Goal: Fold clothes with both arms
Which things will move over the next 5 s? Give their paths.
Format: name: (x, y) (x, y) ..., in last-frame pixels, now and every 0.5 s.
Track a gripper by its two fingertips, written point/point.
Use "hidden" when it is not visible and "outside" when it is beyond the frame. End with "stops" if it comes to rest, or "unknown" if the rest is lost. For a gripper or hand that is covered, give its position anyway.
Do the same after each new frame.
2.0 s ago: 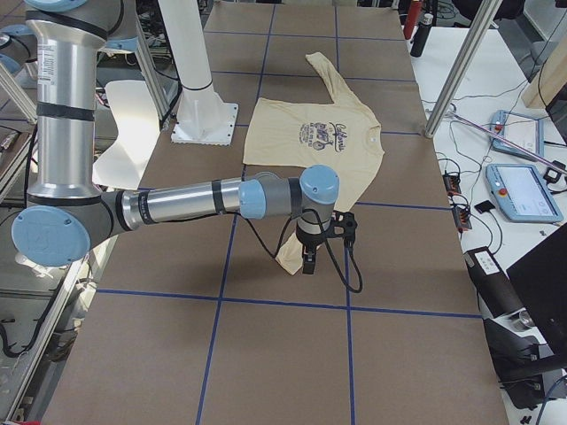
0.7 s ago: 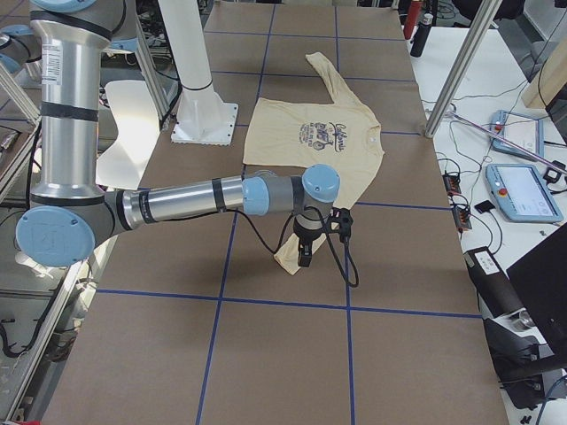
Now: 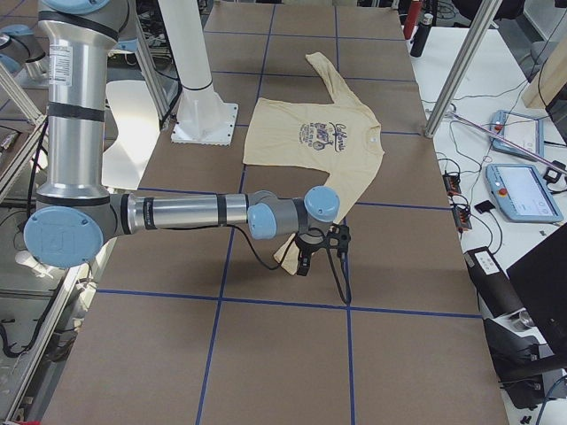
cream long-sleeve printed shirt: (322, 146) (322, 146) (322, 146) (322, 146) (322, 146) (322, 144) (322, 141) (322, 138) (319, 134) stops
robot's left gripper: outside outside outside outside outside outside outside outside outside outside (328, 8)/(324, 12)
robot's right gripper: (303, 244)/(300, 270) (305, 253)/(298, 277) (300, 258)/(292, 280) (296, 260)/(288, 281) (294, 266)/(291, 274) (299, 255)/(298, 255) (323, 196)/(323, 197) (345, 136)/(344, 137) (353, 98)/(353, 98) (348, 88)/(348, 88) (352, 81)/(350, 87)

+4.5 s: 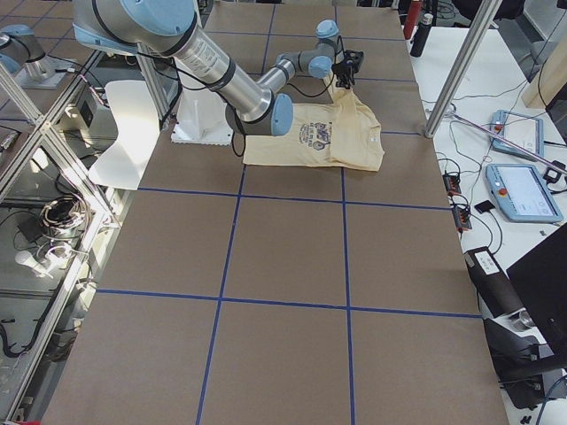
robot's left gripper: outside (328, 7)/(324, 10) (327, 26)/(324, 32) (323, 41)/(321, 46) (318, 49)/(317, 53) (319, 51)/(318, 55) (319, 53)/(318, 55) (318, 55)/(318, 55) (331, 59)/(331, 59) (351, 85)/(351, 85) (358, 115)/(358, 115)
robot's right gripper: (348, 88)/(348, 89) (351, 82)/(350, 86) (349, 76)/(342, 91) (342, 102)/(333, 119) (338, 120)/(328, 138) (337, 124)/(327, 141) (337, 125)/(327, 143) (336, 128)/(326, 146) (328, 146)/(318, 165) (319, 173)/(311, 193) (314, 192)/(306, 213)

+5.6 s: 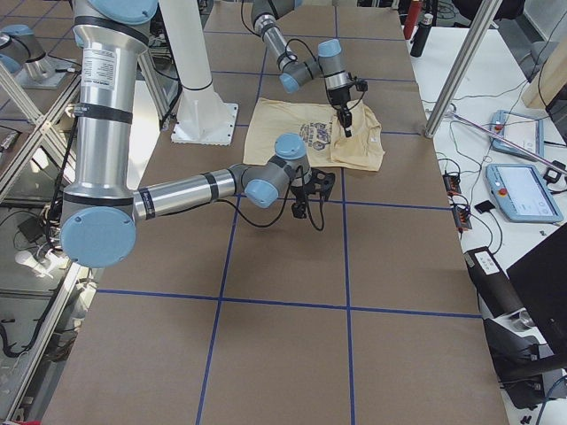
robot's left gripper: (349, 137)/(349, 137) (348, 141)/(350, 142) (343, 126)/(348, 128) (327, 91)/(328, 93) (318, 69)/(318, 70) (317, 64)/(317, 65) stops
robot's right gripper: (313, 195)/(304, 216) (312, 195)/(303, 216) (300, 182)/(288, 201) (278, 166)/(265, 183) (260, 153)/(246, 168) (258, 150)/(242, 162) (257, 154)/(242, 165) (253, 156)/(242, 164) (251, 156)/(240, 164) (250, 157)/(240, 164) (247, 160)/(244, 163)

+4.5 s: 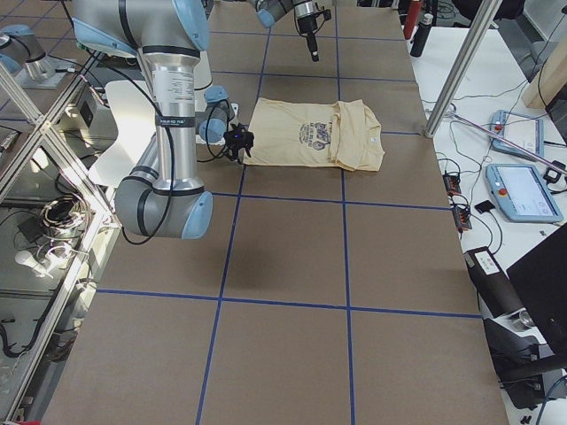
robot's left gripper: (315, 61)/(317, 62) (315, 61)/(316, 62) (314, 60)/(316, 61) (293, 64)/(297, 66) (270, 82)/(274, 85) (264, 95)/(268, 99) (262, 97)/(265, 101) (260, 98)/(263, 102) (258, 99)/(260, 103) (258, 101)/(259, 101) (258, 96)/(258, 96)
robot's right gripper: (250, 157)/(240, 164) (247, 160)/(243, 163) (245, 158)/(245, 158) (241, 151)/(241, 151) stops

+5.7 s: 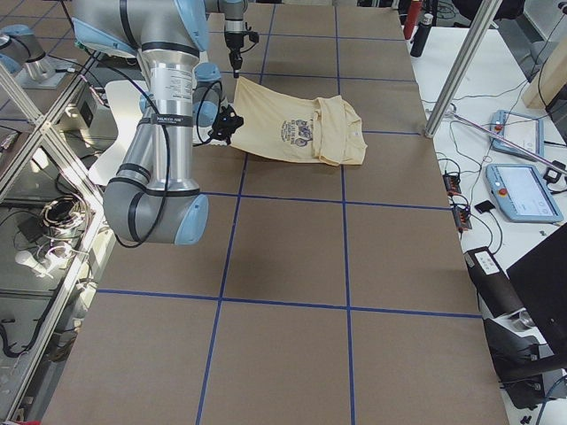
cream long-sleeve printed shirt: (297, 126) (305, 128) (313, 130) (321, 132) (326, 133) stops
robot's left gripper: (237, 79)/(237, 79) (249, 72)/(249, 72) (294, 73)/(294, 73) (322, 76)/(322, 76) (339, 89)/(339, 89) (347, 94)/(347, 94) (350, 93)/(350, 93) (353, 79)/(355, 82) (348, 70)/(350, 72) stops
robot's right gripper: (230, 144)/(230, 144) (243, 135)/(243, 135) (296, 138)/(296, 138) (330, 146)/(330, 146) (349, 157)/(349, 157) (356, 164)/(356, 164) (363, 161)/(362, 161) (368, 143)/(356, 153) (332, 142)/(316, 152) (308, 152)/(292, 159) (302, 156)/(287, 163)

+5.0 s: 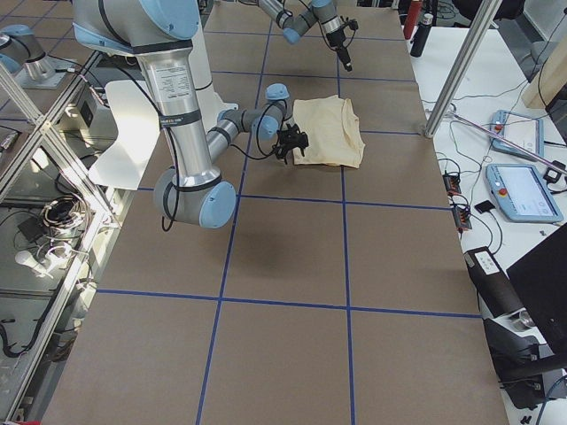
cream long-sleeve printed shirt: (328, 132) (328, 132) (328, 132) (329, 132) (320, 135) (306, 139) (296, 143) (289, 145) stops
robot's left gripper: (348, 69)/(350, 71) (347, 69)/(350, 71) (348, 69)/(350, 71) (347, 69)/(350, 71) (347, 68)/(349, 71) (342, 67)/(345, 69) (331, 70)/(335, 71) (312, 83)/(316, 84) (292, 95)/(297, 98) (287, 101)/(291, 104) (279, 106)/(283, 110)
robot's right gripper: (302, 156)/(287, 163) (304, 159)/(289, 166) (304, 160)/(290, 166) (298, 164)/(297, 164) (296, 159)/(295, 159) (259, 152)/(258, 152) (228, 156)/(221, 158) (247, 133)/(229, 141) (302, 126)/(286, 139) (323, 136)/(309, 151) (326, 142)/(312, 157)

